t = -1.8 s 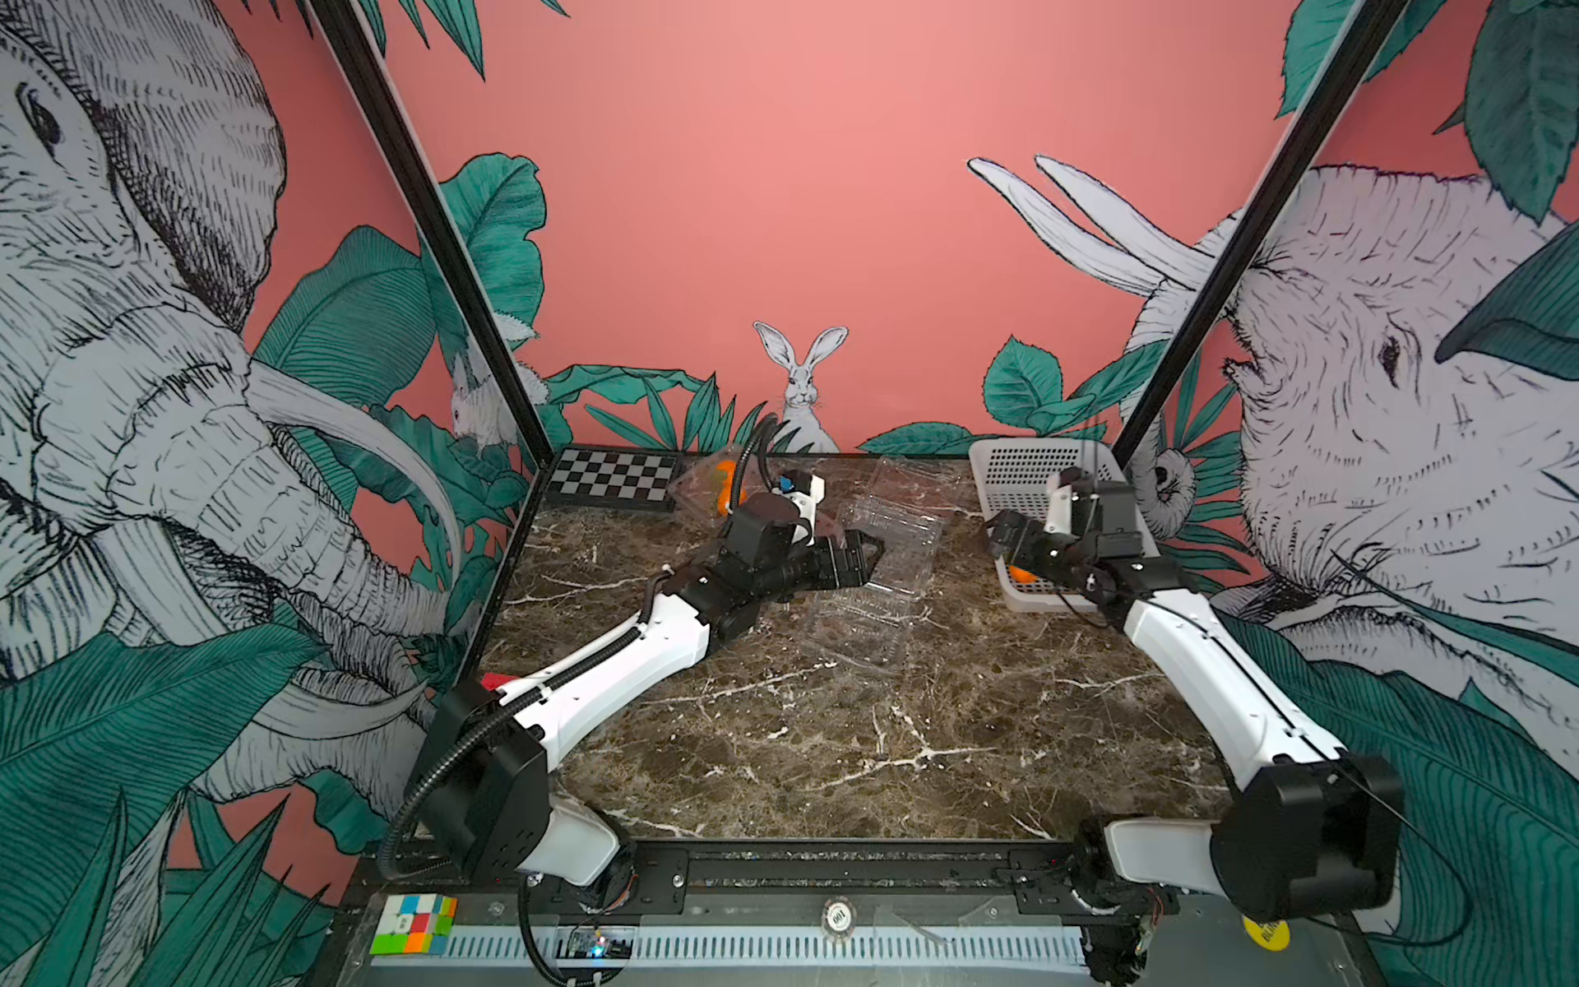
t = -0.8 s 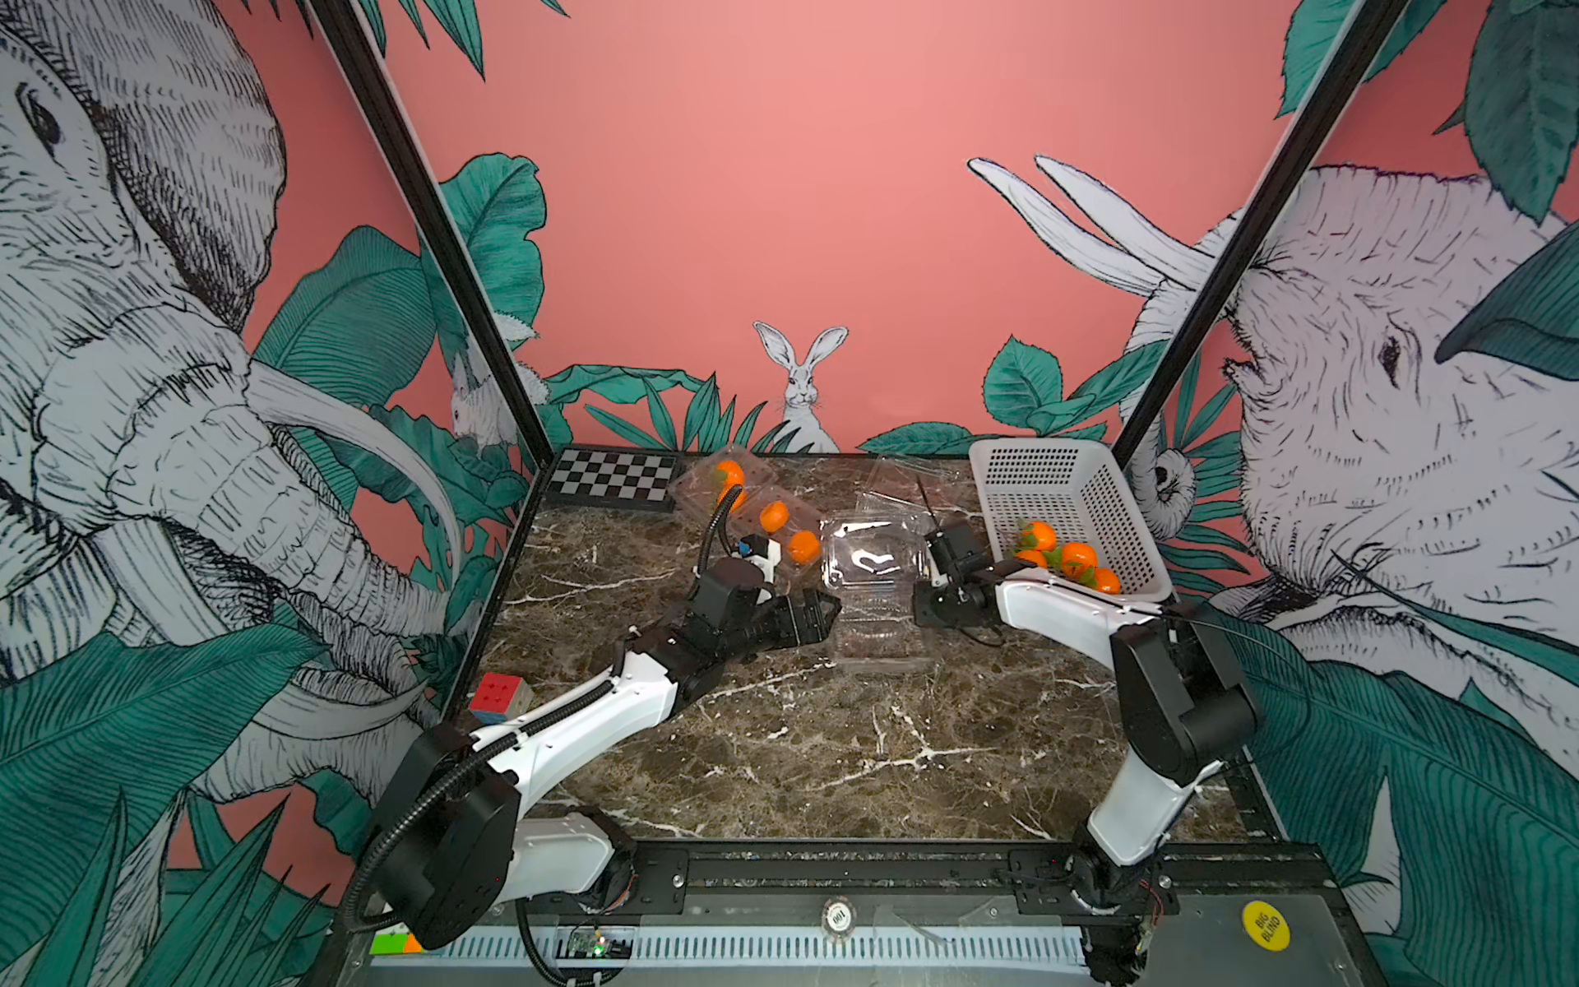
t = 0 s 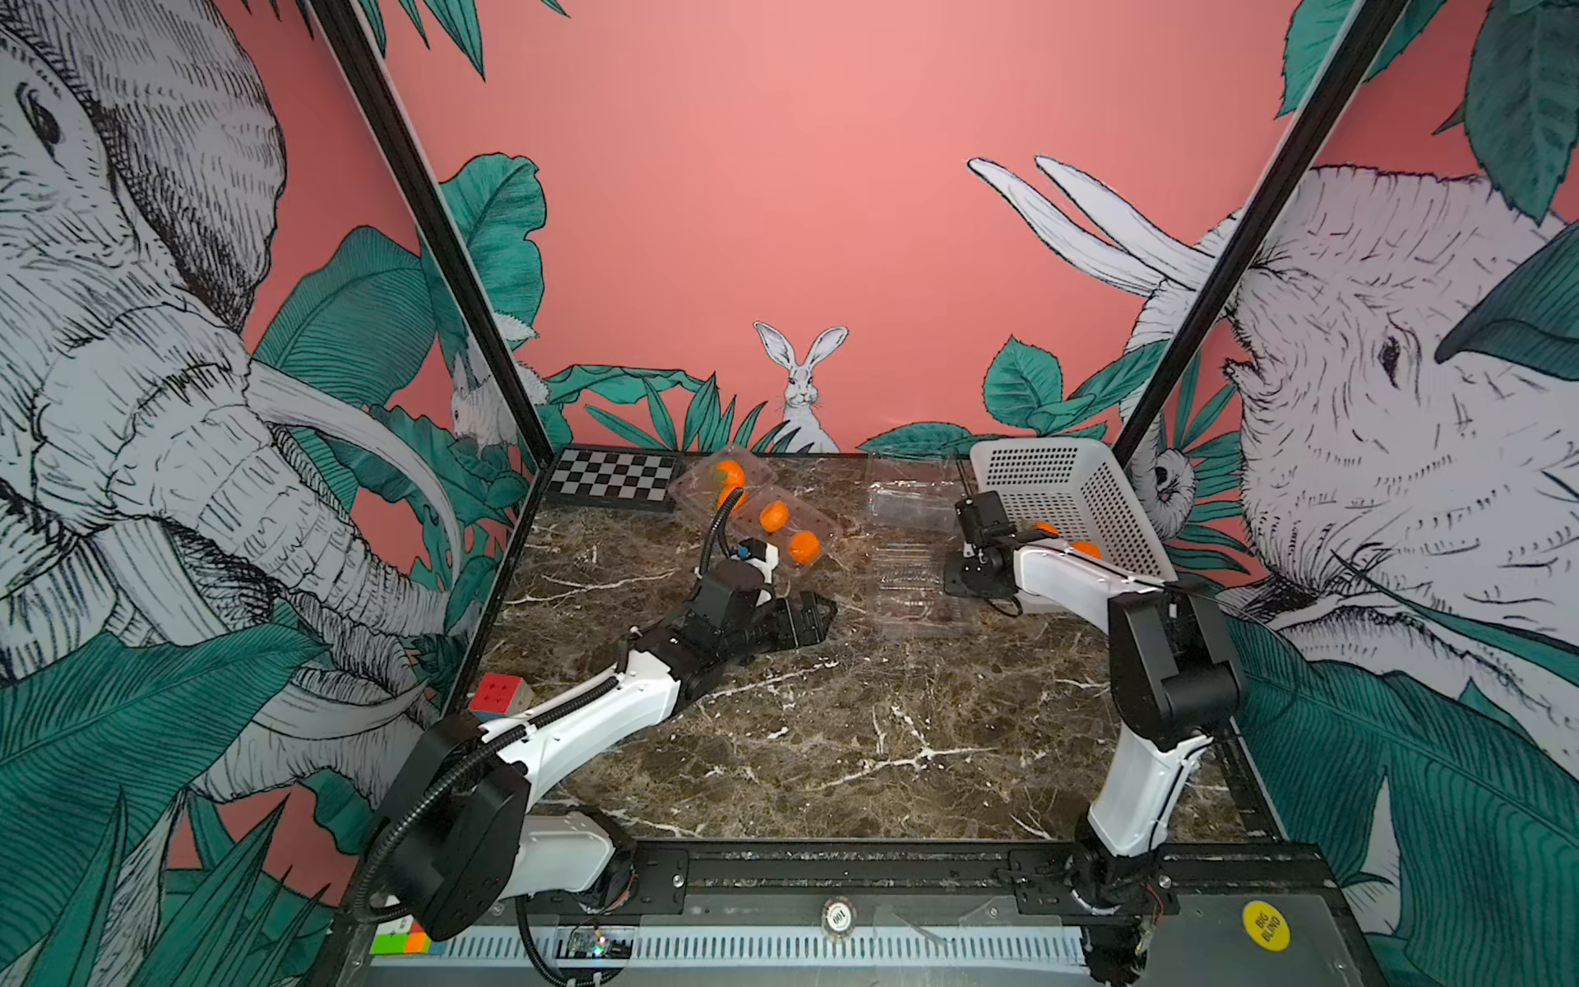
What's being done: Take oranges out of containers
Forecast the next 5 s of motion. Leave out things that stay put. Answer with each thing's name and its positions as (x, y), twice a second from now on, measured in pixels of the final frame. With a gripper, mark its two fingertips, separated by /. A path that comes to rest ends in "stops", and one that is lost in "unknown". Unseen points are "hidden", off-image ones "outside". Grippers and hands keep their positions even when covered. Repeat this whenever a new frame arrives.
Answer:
clear clamshell with oranges: (789, 526) (789, 526) (789, 526) (789, 526) (785, 531) (762, 557) (755, 565) (727, 581) (713, 590) stops
orange: (775, 516) (775, 516) (775, 516) (774, 516) (771, 520) (764, 543) (762, 550) (739, 566) stops
orange: (802, 548) (802, 548) (802, 548) (802, 548) (796, 554) (768, 584) (760, 592) (734, 608) (711, 617) stops
left gripper: (836, 605)/(822, 639) (834, 600)/(819, 634) (776, 543)/(779, 571) (753, 522)/(762, 546) (745, 527)/(755, 551) (710, 544)/(720, 567) (699, 548)/(709, 570) (679, 552)/(690, 572) (669, 568)/(679, 585) stops
right gripper: (947, 563)/(947, 590) (955, 553)/(957, 580) (868, 516)/(871, 545) (811, 502)/(814, 532) (774, 513)/(780, 543) (744, 563)/(757, 592) (759, 543)/(766, 572) (721, 571)/(726, 601) (720, 582)/(727, 611) (743, 535)/(753, 563) (725, 534)/(735, 561)

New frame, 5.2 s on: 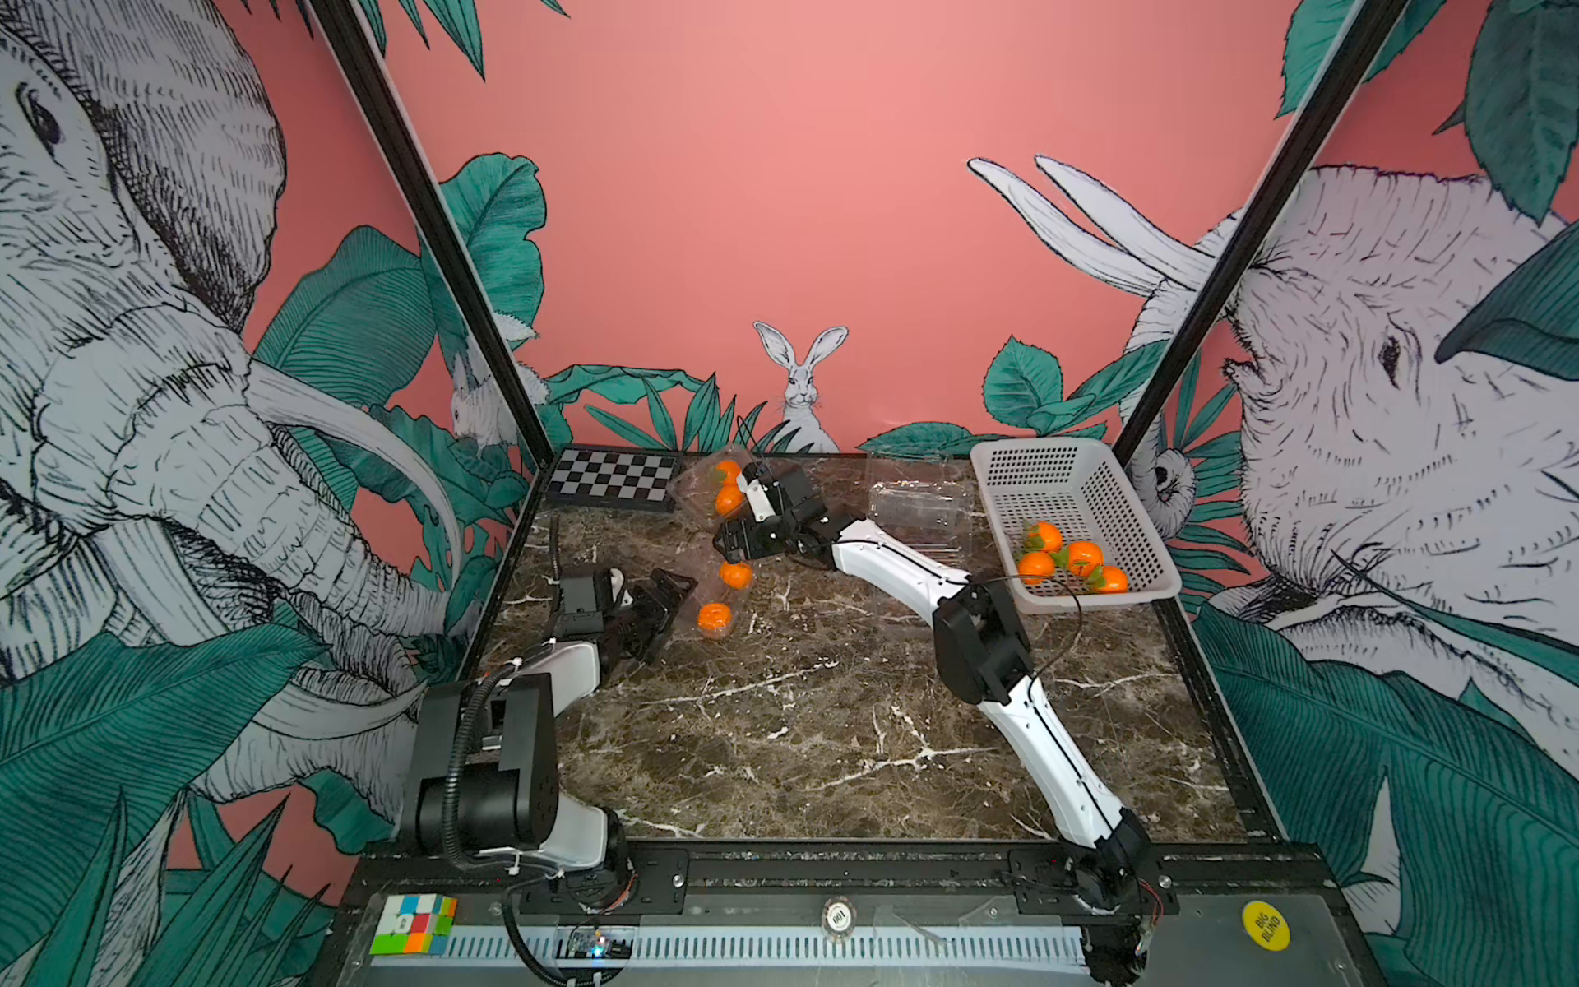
clear clamshell with oranges: (715, 590) (706, 595) (718, 605) (725, 605) (733, 605) (746, 605) stops
orange: (735, 575) (733, 582) (733, 614) (739, 620) (746, 621) (754, 622) stops
left gripper: (678, 572)/(693, 585) (676, 555)/(691, 570) (688, 555)/(711, 575) (687, 554)/(710, 574) (707, 547)/(729, 566) (717, 542)/(739, 565) (719, 548)/(743, 569) stops
right gripper: (718, 533)/(728, 560) (720, 565)/(735, 592) (745, 600)/(755, 629) (774, 569)/(786, 596) (758, 590)/(770, 613) (779, 598)/(794, 621) (784, 597)/(804, 620) (781, 595)/(803, 619) (782, 593)/(804, 617) (784, 588)/(806, 613) (789, 580)/(812, 607)

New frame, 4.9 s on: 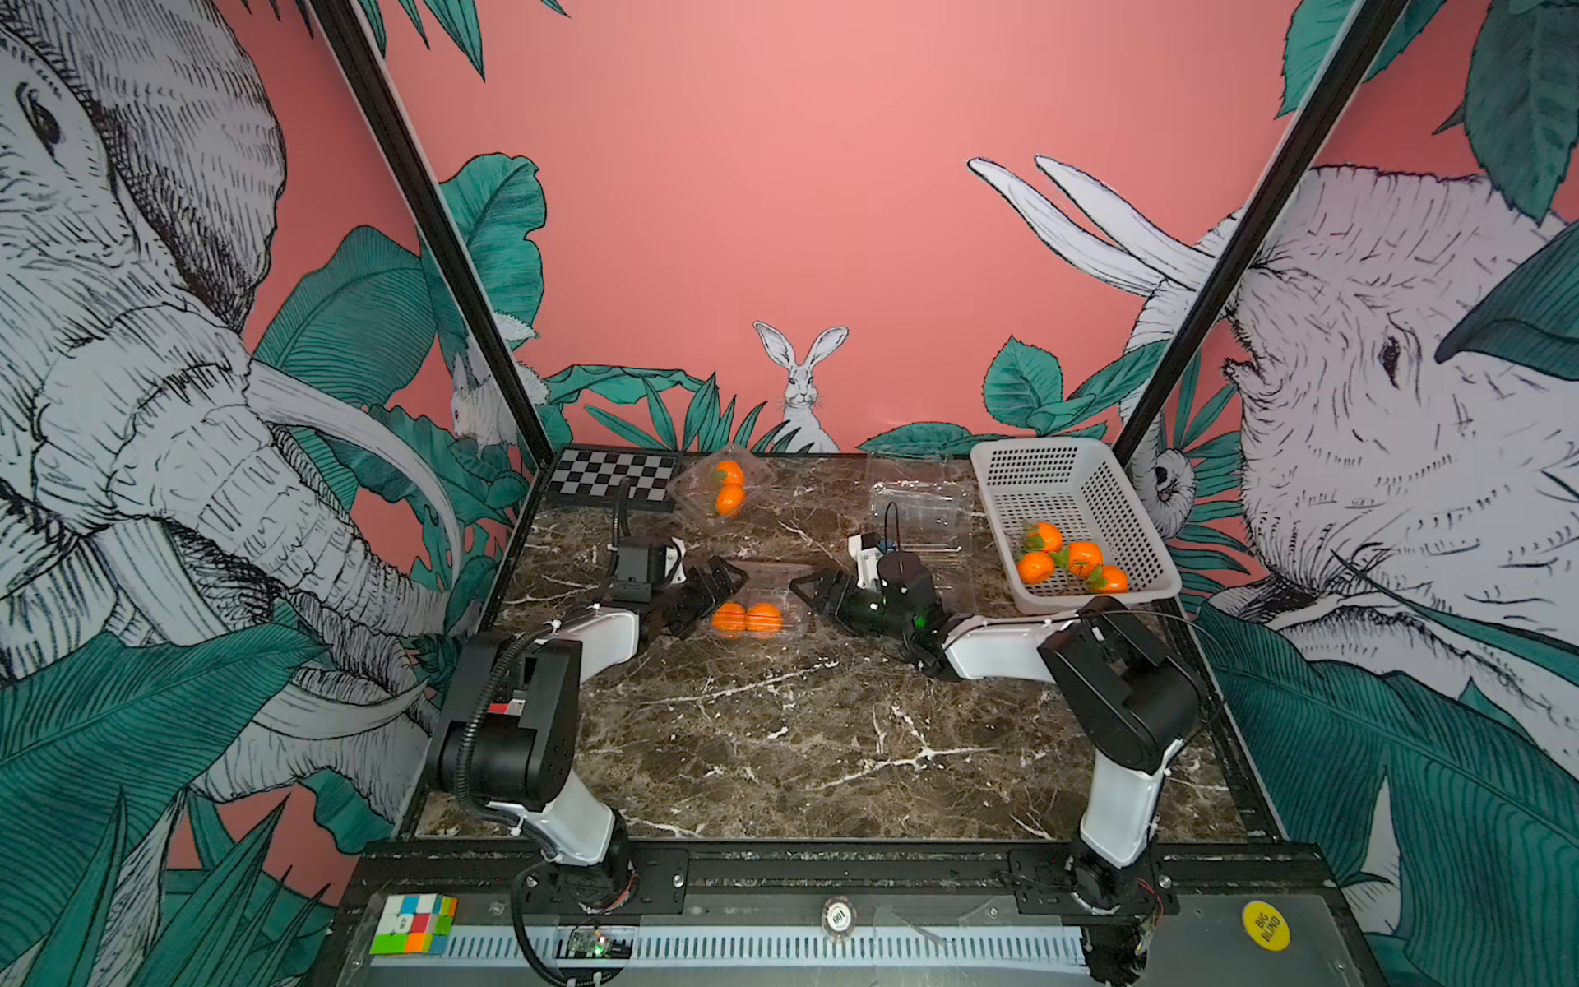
left gripper: (720, 558)/(747, 575) (718, 555)/(747, 572) (717, 556)/(744, 572) (713, 558)/(743, 572) (713, 558)/(743, 572) (711, 553)/(740, 565) (709, 547)/(738, 558) (709, 545)/(739, 556) (703, 549)/(733, 561) (685, 557)/(717, 569) (695, 595)/(726, 600)

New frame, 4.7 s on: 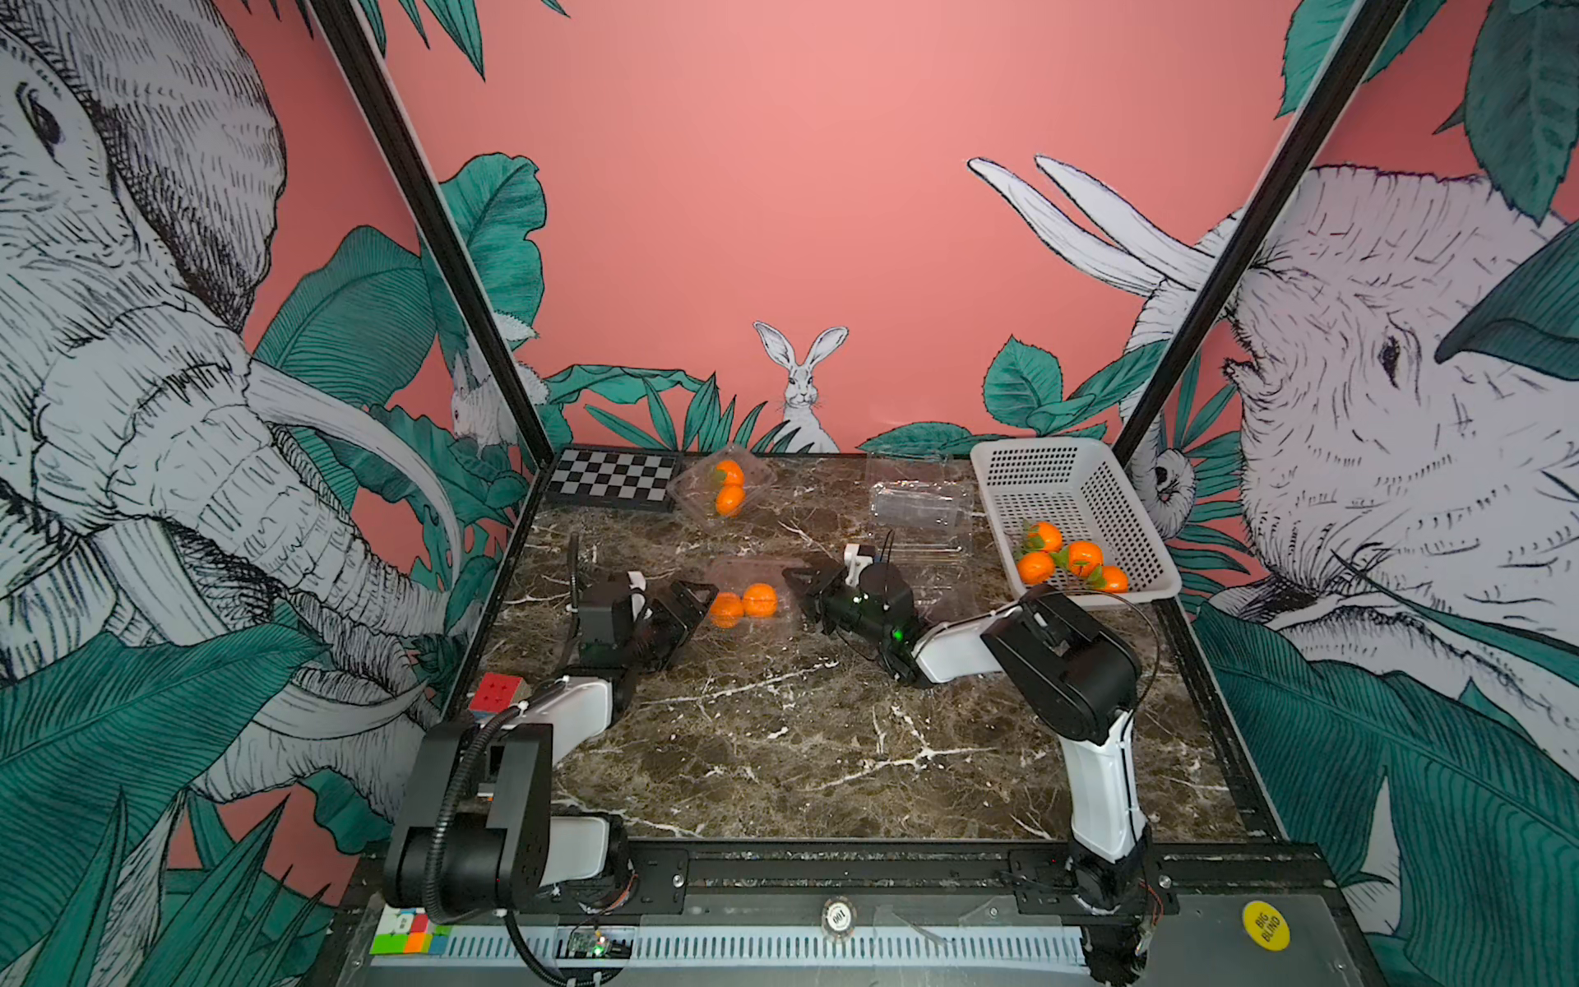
left gripper: (683, 582)/(715, 590) (703, 603)/(733, 607) (723, 624)/(750, 624) stops

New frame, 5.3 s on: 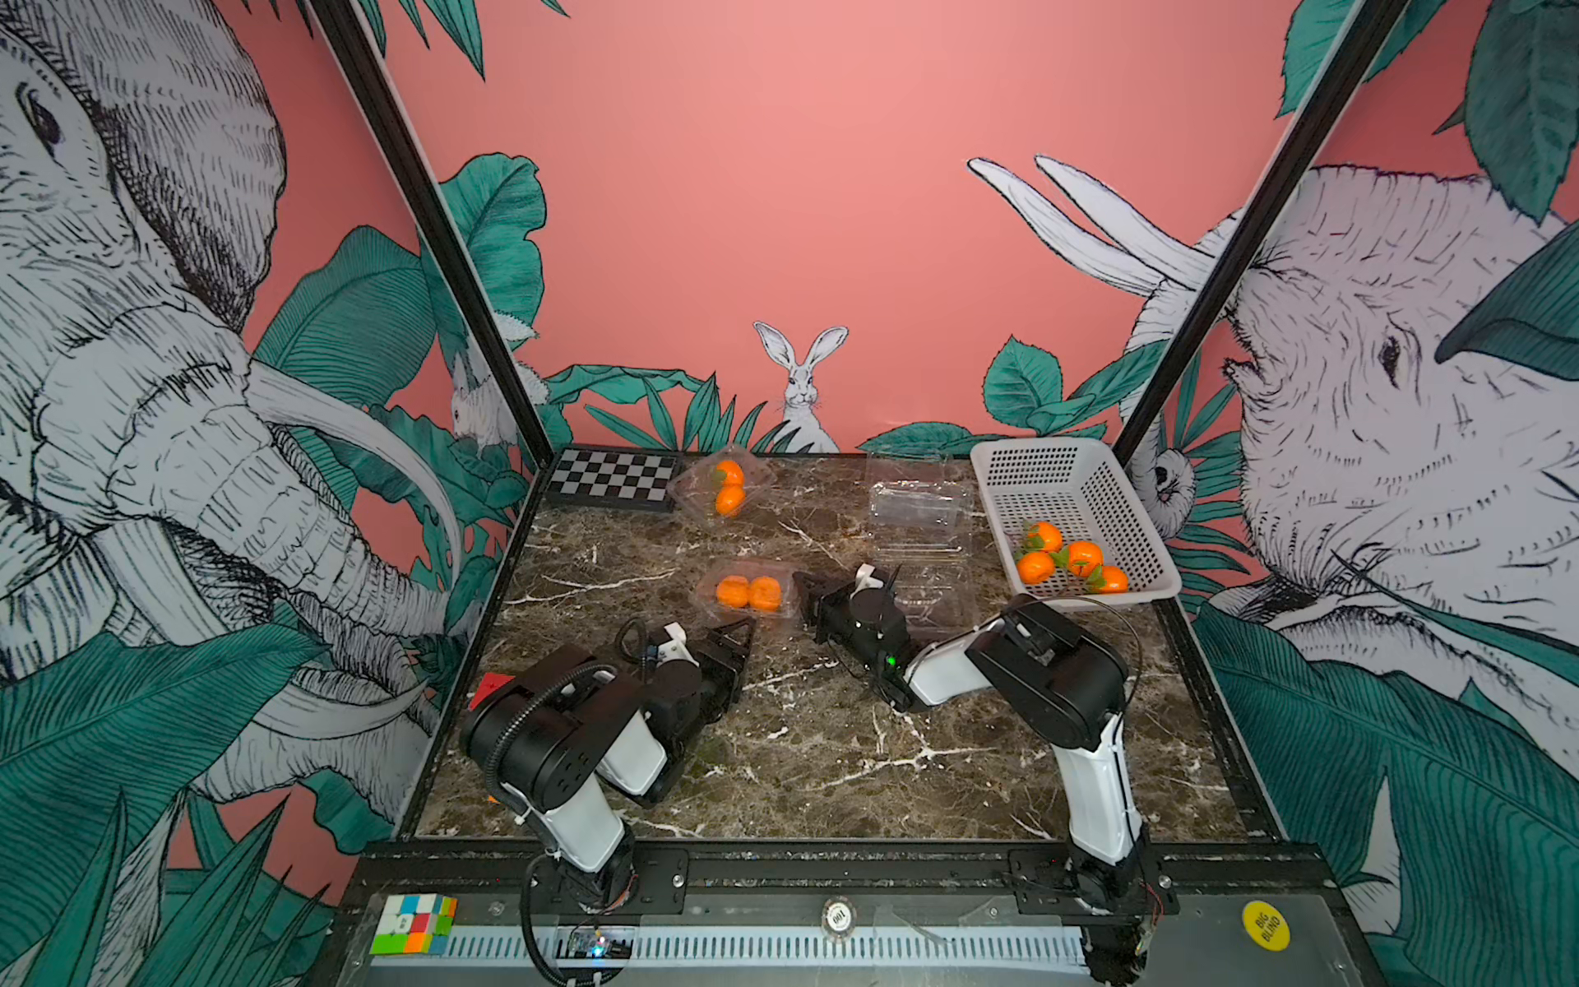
orange: (765, 592) (765, 595) (757, 600) (755, 600) (760, 597) (760, 595) (733, 587) stops
right gripper: (794, 572)/(807, 612) (792, 575)/(804, 612) (785, 580)/(799, 619) (782, 587)/(797, 627) (780, 590)/(792, 629) (772, 587)/(785, 627) (753, 587)/(767, 624) (758, 580)/(771, 621) (769, 576)/(782, 616) (785, 574)/(799, 610) (793, 575)/(811, 605)

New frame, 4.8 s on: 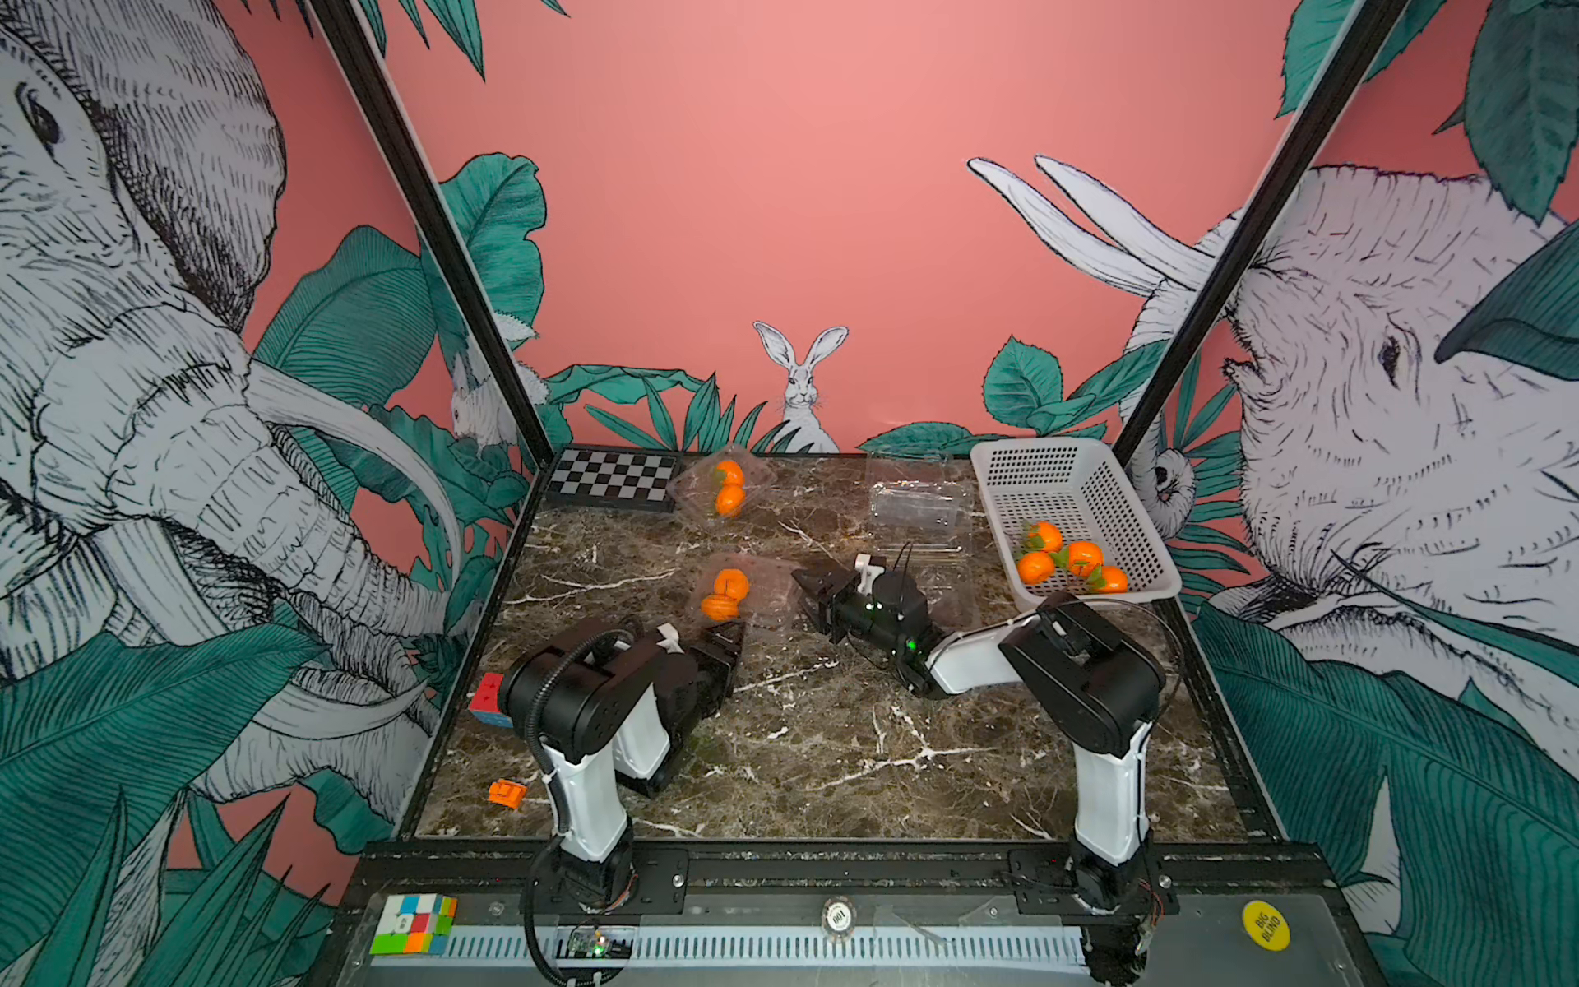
orange: (718, 607) (725, 609) (737, 609) (753, 609) (765, 612) (773, 618) (773, 613) (772, 602) stops
left gripper: (723, 627)/(745, 622) (711, 623)/(733, 625) (714, 607)/(735, 616) (727, 582)/(746, 598) (730, 569)/(747, 590) (716, 572)/(733, 598) (731, 559)/(748, 580) (737, 557)/(754, 577) (738, 560)/(755, 577) (725, 543)/(741, 561) (713, 526)/(728, 545)
right gripper: (794, 572)/(809, 607) (791, 578)/(813, 602) (783, 578)/(804, 598) (772, 574)/(787, 594) (773, 577)/(786, 597) (793, 588)/(807, 609) (763, 596)/(784, 622) (753, 587)/(775, 614) stops

